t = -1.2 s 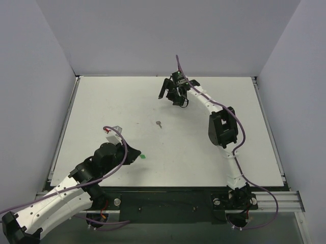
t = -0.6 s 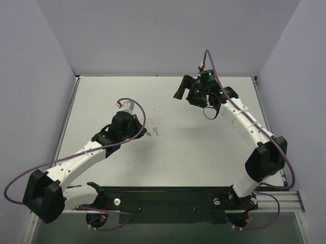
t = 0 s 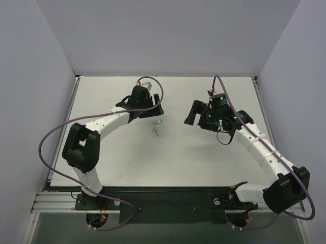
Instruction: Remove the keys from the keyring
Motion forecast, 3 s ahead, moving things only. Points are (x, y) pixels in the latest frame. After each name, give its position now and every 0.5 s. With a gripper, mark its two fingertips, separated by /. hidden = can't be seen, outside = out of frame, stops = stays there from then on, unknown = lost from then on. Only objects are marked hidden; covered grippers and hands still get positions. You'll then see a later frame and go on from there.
robot's left gripper: (150, 115)/(163, 113) (144, 115)/(158, 113) (132, 126)/(146, 125) (119, 135)/(134, 136) (112, 139)/(128, 141) stops
robot's right gripper: (186, 122)/(202, 127) (189, 127)/(205, 130) (192, 127)/(210, 129) (199, 119)/(217, 123) (207, 130)/(224, 135) (211, 141)/(227, 147) (212, 149)/(227, 156)

